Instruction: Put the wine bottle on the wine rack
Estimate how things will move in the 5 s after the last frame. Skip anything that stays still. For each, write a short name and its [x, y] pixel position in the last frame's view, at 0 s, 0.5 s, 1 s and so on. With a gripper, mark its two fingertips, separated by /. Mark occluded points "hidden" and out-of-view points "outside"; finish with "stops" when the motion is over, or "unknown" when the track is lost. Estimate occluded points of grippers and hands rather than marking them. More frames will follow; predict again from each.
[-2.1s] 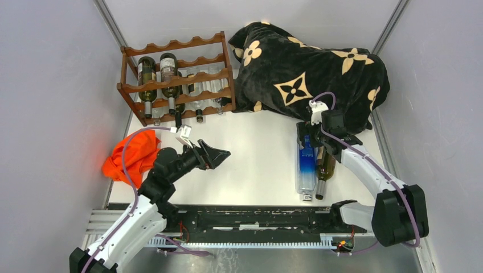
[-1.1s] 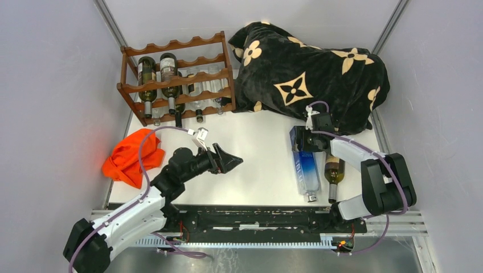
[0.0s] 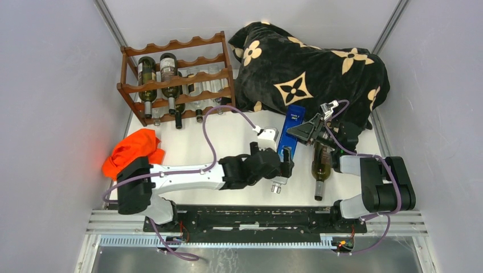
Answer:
blue square glass bottle: [287, 146] [285, 148] [275, 150] [256, 146] [250, 144] [252, 146] [258, 147] [266, 146] [274, 146] [277, 151] [278, 150]
dark green wine bottle: [322, 161] [322, 161] [328, 162] [332, 162] [329, 162] [323, 161] [322, 161] [326, 162] [329, 162] [324, 162] [320, 161]
robot's left gripper: [271, 160]/[292, 164] [273, 169]/[288, 172] [257, 171]/[272, 177] [242, 166]/[256, 172] [233, 163]/[246, 170] [231, 163]/[243, 170] [242, 163]/[254, 171] [253, 164]/[265, 172] [258, 163]/[270, 171] [263, 152]/[282, 162] [253, 162]/[272, 170]
robot's right gripper: [287, 129]/[287, 133] [286, 131]/[287, 135] [285, 136]/[286, 134] [289, 140]/[291, 124] [291, 142]/[297, 120] [276, 149]/[281, 137] [271, 139]/[277, 136] [270, 138]/[277, 137] [273, 137]/[277, 139] [277, 141]/[282, 145] [280, 138]/[283, 144]

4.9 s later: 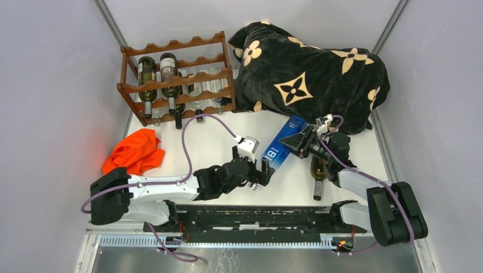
blue square glass bottle: [278, 150] [279, 150] [280, 150] [277, 151] [261, 149] [230, 143] [209, 127] [197, 124] [192, 117] [191, 111] [193, 103]
robot's left gripper: [255, 161]/[274, 169] [258, 165]/[277, 173] [262, 166]/[278, 172] [264, 167]/[278, 173] [246, 166]/[260, 171] [214, 162]/[229, 166] [195, 147]/[211, 147] [185, 142]/[201, 141] [183, 134]/[198, 132] [182, 130]/[196, 127] [185, 123]/[199, 120]
robot's right gripper: [280, 139]/[283, 145] [281, 138]/[284, 144] [282, 137]/[285, 143] [282, 137]/[285, 144] [281, 135]/[285, 139] stops

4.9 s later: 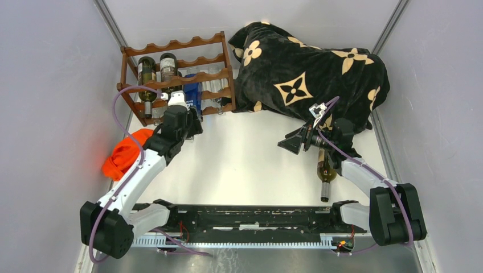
blue square glass bottle: [192, 104] [193, 95] [193, 90] [192, 86] [191, 82] [191, 81] stops
robot's left gripper: [184, 124]/[199, 121] [186, 114]/[200, 111] [186, 108]/[200, 105] [187, 105]/[200, 102] [185, 102]/[199, 98] [187, 100]/[200, 97] [187, 99]/[200, 96] [187, 98]/[201, 95] [187, 95]/[200, 92] [186, 93]/[200, 90] [184, 89]/[199, 86]

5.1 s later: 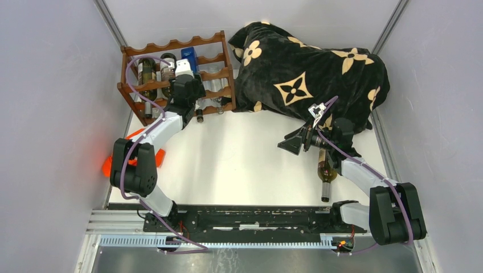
robot's left gripper: [184, 88]/[199, 85] [180, 88]/[198, 84] [171, 92]/[192, 87] [184, 121]/[201, 118] [202, 146]/[213, 146] [214, 153]/[221, 155] [248, 173]/[259, 181] [253, 172]/[266, 179] stops
robot's right gripper: [278, 144]/[285, 136] [278, 144]/[285, 136] [282, 141]/[291, 124] [300, 136]/[316, 119] [318, 135]/[339, 124] [318, 143]/[339, 133] [319, 146]/[339, 135] [320, 147]/[339, 135] [319, 148]/[339, 136] [318, 152]/[336, 142] [316, 150]/[336, 146]

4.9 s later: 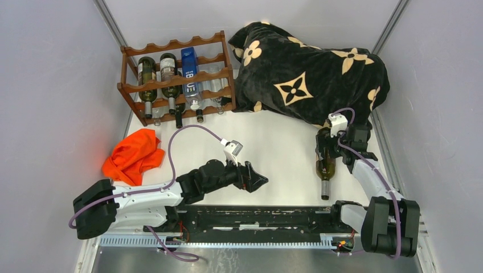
dark green wine bottle: [325, 160] [323, 160] [314, 165] [306, 168] [303, 167] [301, 165] [300, 157] stops
robot's left gripper: [254, 172]/[267, 179] [253, 171]/[267, 178] [254, 173]/[268, 179] [262, 174]/[277, 180] [268, 176]/[284, 181] [268, 177]/[284, 181] [269, 176]/[285, 180] [274, 171]/[288, 175] [280, 171]/[292, 173] [298, 183]/[312, 184] [305, 178]/[317, 179]
robot's right gripper: [317, 150]/[337, 144] [314, 153]/[328, 151] [303, 157]/[317, 156] [297, 158]/[307, 159] [294, 156]/[303, 158] [294, 153]/[300, 157] [294, 144]/[298, 149] [295, 141]/[298, 145] stops

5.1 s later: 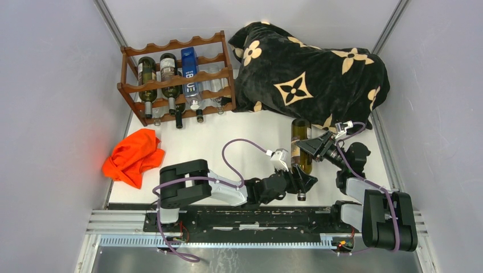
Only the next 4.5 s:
robot's left gripper: [305, 178]/[317, 179] [308, 180]/[313, 180] [294, 183]/[300, 185] [285, 183]/[291, 186] [281, 183]/[286, 186] [281, 181]/[289, 187] [282, 175]/[295, 183] [284, 176]/[292, 180] [282, 175]/[296, 181] [285, 178]/[290, 181]

